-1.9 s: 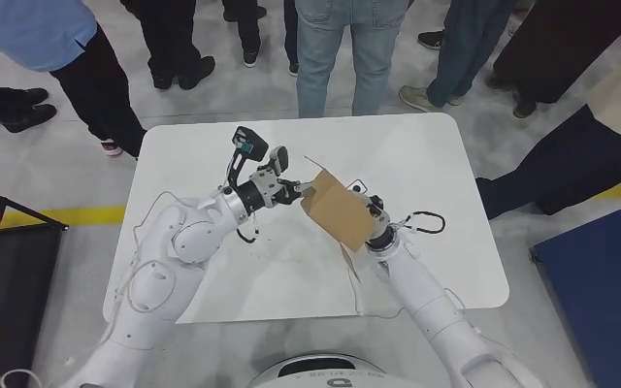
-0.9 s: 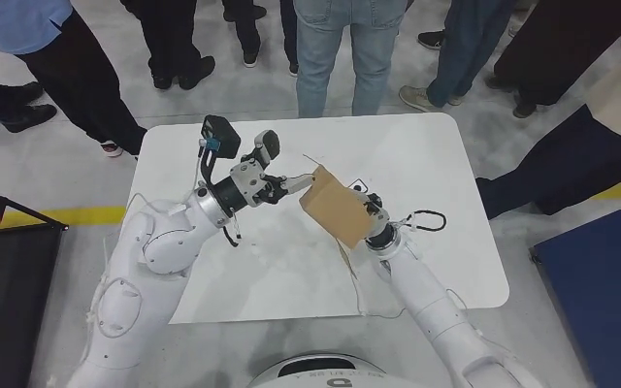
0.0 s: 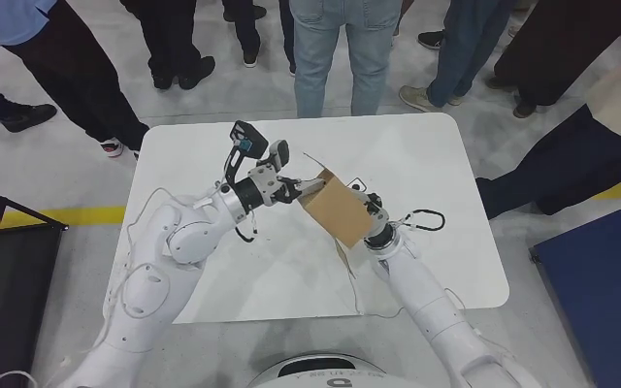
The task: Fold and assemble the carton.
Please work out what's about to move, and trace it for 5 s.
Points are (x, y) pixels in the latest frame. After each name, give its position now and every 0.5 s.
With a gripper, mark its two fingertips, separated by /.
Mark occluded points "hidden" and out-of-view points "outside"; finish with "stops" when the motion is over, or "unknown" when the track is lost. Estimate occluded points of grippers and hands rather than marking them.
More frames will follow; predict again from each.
brown cardboard carton: (337, 209) (337, 208) (336, 209) (330, 215) (332, 214) (319, 221) (321, 222) (321, 224) stops
robot's left gripper: (286, 146)/(325, 184) (275, 141)/(315, 175) (263, 153)/(277, 157) (282, 168)/(245, 130) (283, 178)/(249, 124) (293, 190)/(268, 129) (303, 198)/(288, 138) (305, 202)/(295, 143) (309, 196)/(307, 164) (305, 187)/(305, 185) (299, 193)/(300, 185)
robot's right gripper: (346, 187)/(346, 188) (348, 187)/(347, 187) (346, 189)/(346, 190) (338, 198)/(338, 198) (341, 196)/(341, 196) (326, 204)/(325, 205) stops

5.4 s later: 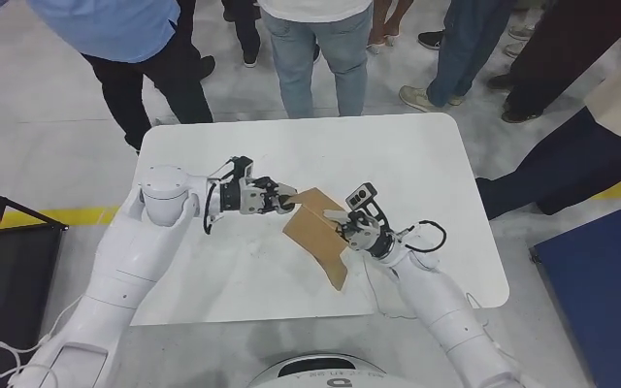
brown cardboard carton: (318, 228) (315, 229) (314, 229) (316, 230) (319, 230) (324, 237) (335, 242) (342, 242) stops
robot's left gripper: (296, 201)/(299, 190) (290, 216)/(299, 197) (289, 223)/(299, 205) (295, 229)/(306, 210) (268, 220)/(275, 178) (263, 215)/(259, 168) (233, 209)/(227, 166) (233, 212)/(227, 172) (235, 212)/(229, 171) stops
robot's right gripper: (323, 211)/(322, 211) (317, 212)/(316, 213) (316, 212)/(316, 212) (318, 213)/(317, 214) (324, 211)/(324, 212) (306, 219)/(306, 219) (320, 247)/(320, 247) (332, 255)/(332, 254) (321, 267)/(350, 239) (305, 271)/(339, 231) (299, 260)/(333, 216)

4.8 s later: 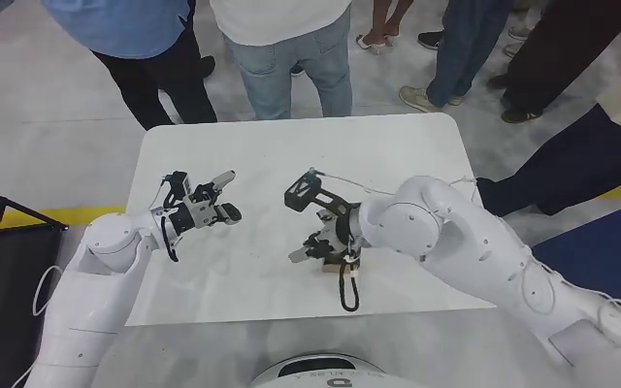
brown cardboard carton: (342, 242) (342, 242) (342, 242) (339, 242) (334, 242) (331, 242) (331, 242) (330, 242) (327, 242) stops
robot's left gripper: (238, 213)/(233, 171) (239, 213)/(233, 171) (239, 213)/(233, 171) (239, 213)/(233, 171) (239, 213)/(233, 171) (248, 217)/(249, 182) (268, 222)/(267, 215) (290, 236)/(281, 237) (301, 235)/(298, 232) stops
robot's right gripper: (289, 261)/(323, 220) (340, 238)/(371, 207) (374, 230)/(399, 225) (355, 241)/(376, 236) (346, 226)/(368, 223) (350, 226)/(368, 223) (354, 232)/(362, 229) (352, 249)/(361, 246) (331, 260)/(344, 259) (342, 235)/(353, 239) (340, 242)/(351, 246)

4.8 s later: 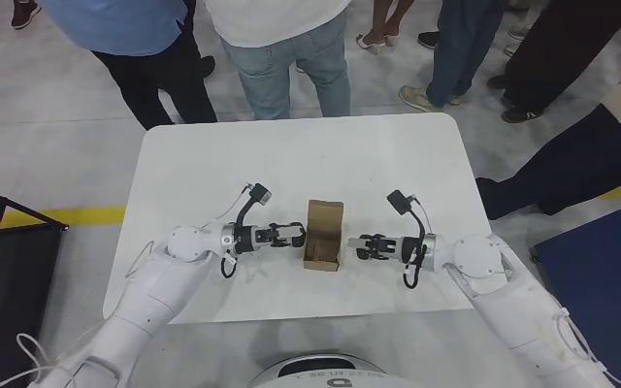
brown cardboard carton: (323, 239) (325, 240) (332, 235) (338, 230) (341, 228) (341, 229) (342, 229) (330, 230) (327, 228) (331, 221) (332, 218)
robot's left gripper: (305, 233)/(301, 230) (307, 235)/(303, 232) (308, 235)/(304, 232) (297, 225)/(288, 222) (292, 225)/(287, 223) (288, 221)/(300, 228) (305, 211)/(328, 220) (319, 218)/(327, 221) (321, 216)/(321, 216) (301, 204)/(322, 209) (270, 199)/(295, 195)
robot's right gripper: (346, 240)/(357, 245) (334, 244)/(347, 247) (328, 250)/(341, 250) (346, 232)/(347, 232) (348, 236)/(357, 235) (344, 214)/(366, 226) (353, 234)/(359, 239) (342, 235)/(350, 238) (342, 232)/(351, 233) (334, 229)/(352, 221) (332, 220)/(354, 208)

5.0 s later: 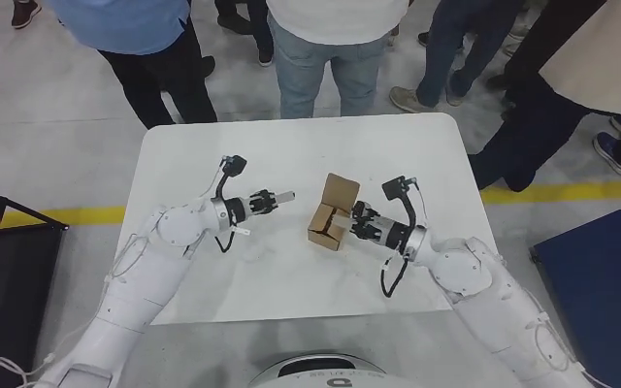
brown cardboard carton: (332, 218) (332, 218) (333, 218) (335, 213) (332, 217) (329, 222) (326, 224) (318, 223) stops
robot's left gripper: (270, 199)/(295, 195) (283, 179)/(316, 177) (321, 171)/(344, 170) (329, 185)/(340, 178) (318, 191)/(312, 185) (305, 200)/(290, 201) (306, 201)/(295, 198) (314, 205)/(313, 199) (317, 207)/(322, 200) stops
robot's right gripper: (332, 220)/(354, 208) (332, 236)/(365, 211) (329, 255)/(366, 226) (344, 234)/(386, 213) (350, 224)/(395, 209) (355, 224)/(370, 215) (341, 222)/(345, 231) (327, 219)/(327, 227) (350, 213)/(345, 219) (335, 220)/(335, 225) (327, 217)/(331, 224)

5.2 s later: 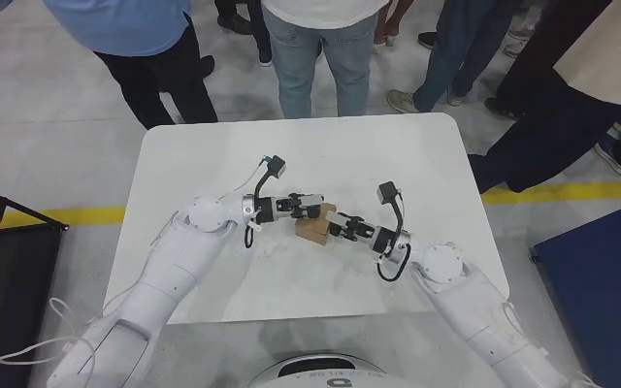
robot's left gripper: (317, 206)/(323, 198) (317, 206)/(323, 198) (302, 189)/(300, 184) (278, 203)/(276, 189) (292, 206)/(292, 191) (294, 211)/(294, 196) (294, 211)/(293, 197) (291, 196)/(284, 182) (309, 211)/(303, 194) stops
robot's right gripper: (328, 214)/(331, 221) (325, 215)/(329, 220) (329, 214)/(335, 216) (319, 218)/(332, 215) (312, 219)/(326, 215) (301, 220)/(317, 215) (307, 214)/(323, 211) (318, 209)/(345, 200) (312, 216)/(352, 197) (320, 212)/(347, 197) (313, 217)/(336, 202)

